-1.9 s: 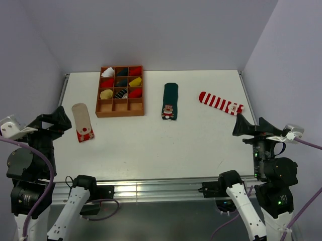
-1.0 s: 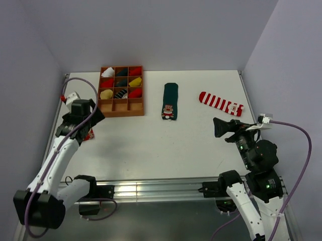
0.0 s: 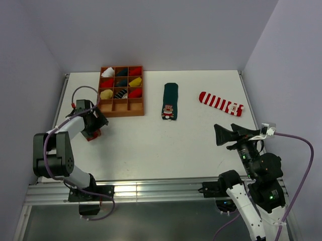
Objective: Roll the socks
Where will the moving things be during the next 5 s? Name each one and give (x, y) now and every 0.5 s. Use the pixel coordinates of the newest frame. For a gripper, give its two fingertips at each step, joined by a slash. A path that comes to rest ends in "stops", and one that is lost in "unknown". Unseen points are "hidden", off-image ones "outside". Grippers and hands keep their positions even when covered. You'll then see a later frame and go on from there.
beige reindeer sock with red cuff: (86, 124) (134, 140) (146, 136) (146, 137) stops
robot's left gripper: (95, 135)/(108, 125) (154, 141)/(169, 135) (158, 139)/(173, 139) (161, 137)/(169, 139) (164, 133)/(170, 135) (164, 134)/(167, 135) (166, 137)/(166, 137) (168, 138)/(168, 138) stops
robot's right gripper: (216, 123)/(231, 123) (216, 123)/(232, 123) (213, 123)/(228, 123) (210, 123)/(225, 123) (210, 123)/(225, 123) (209, 123)/(224, 123) (204, 124)/(219, 124) (189, 128)/(198, 131) (176, 132)/(185, 136) (167, 131)/(176, 136) (166, 129)/(173, 134)

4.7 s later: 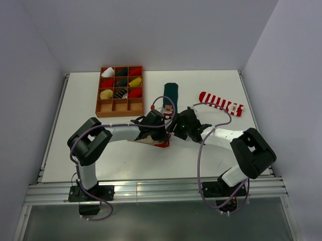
beige reindeer sock with red cuff: (148, 138) (148, 138) (147, 138) (147, 138) (146, 138) (145, 137) (144, 137) (144, 137) (144, 137) (143, 137) (137, 137)
robot's left gripper: (168, 139)/(168, 139) (168, 139)/(168, 139) (168, 139)/(168, 139) (165, 139)/(169, 139) (165, 143)/(169, 144) (160, 141)/(166, 144) (161, 142)/(168, 146) (160, 143)/(166, 148) (164, 145)/(164, 145) (163, 142)/(163, 142) (156, 144)/(156, 144)
robot's right gripper: (166, 129)/(174, 134) (166, 131)/(172, 135) (166, 133)/(170, 135) (168, 135)/(168, 135) (168, 136)/(168, 136) (167, 136)/(167, 136) (166, 136)/(166, 136) (166, 137)/(166, 137) (166, 137)/(166, 137) (165, 132)/(168, 134) (165, 128)/(170, 131)

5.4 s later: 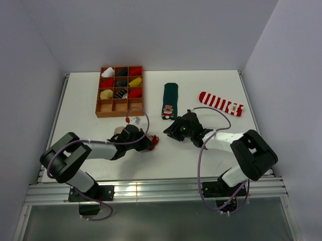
robot's right gripper: (164, 131)/(168, 134) (159, 136)/(160, 136) (153, 137)/(153, 137) (153, 136)/(153, 136) (157, 138)/(158, 139) (153, 140)/(154, 140) (151, 138)/(152, 139) (151, 138)/(152, 139) (148, 137)/(151, 138) stops

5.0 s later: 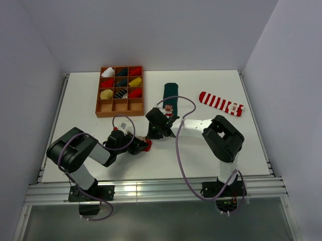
beige reindeer sock with red cuff: (131, 140) (125, 140) (124, 140) (124, 140) (124, 139) (123, 138) stops
robot's left gripper: (149, 145)/(149, 145) (142, 145)/(143, 144) (137, 143)/(142, 140) (142, 141)/(149, 141) (138, 143)/(144, 143) (140, 142)/(141, 142) (138, 141)/(139, 141) stops
robot's right gripper: (148, 137)/(148, 138) (144, 136)/(144, 136) (143, 136)/(143, 136) (143, 136)/(143, 136) (143, 136)/(143, 136) (143, 135)/(143, 135) (145, 136)/(147, 137) (148, 138)/(151, 139) (145, 136)/(148, 137) (141, 134)/(144, 135) (137, 133)/(140, 134)

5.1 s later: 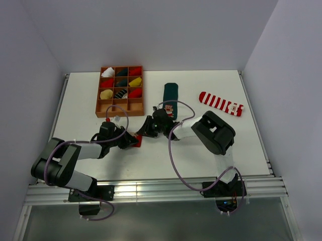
beige reindeer sock with red cuff: (123, 136) (128, 135) (133, 135) (135, 135) stops
robot's left gripper: (138, 141)/(138, 141) (137, 141)/(137, 141) (143, 140)/(148, 140) (151, 141)/(157, 143) (154, 140)/(159, 143) (152, 140)/(157, 142) (149, 139)/(155, 142) (150, 137)/(155, 139) (151, 139)/(155, 141) (149, 139)/(153, 141) (151, 140)/(151, 140)
robot's right gripper: (138, 133)/(140, 134) (141, 134)/(141, 134) (153, 132)/(153, 132) (156, 132)/(156, 132) stops

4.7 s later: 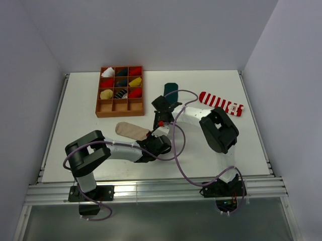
robot's left gripper: (151, 140)/(151, 140) (147, 139)/(147, 139) (147, 140)/(147, 140) (148, 141)/(148, 141) (148, 141)/(148, 141) (147, 141)/(148, 141) (146, 139)/(153, 139) (145, 137)/(154, 140) (149, 139)/(156, 142) (150, 141)/(151, 141) (151, 141)/(151, 141)
robot's right gripper: (155, 133)/(155, 133) (157, 131)/(161, 133) (157, 128)/(162, 131) (151, 130)/(157, 133) (149, 132)/(153, 134) (152, 134)/(152, 134) (153, 134)/(153, 134) (153, 135)/(153, 135) (153, 135)/(153, 135) (153, 134)/(153, 134) (152, 133)/(156, 135)

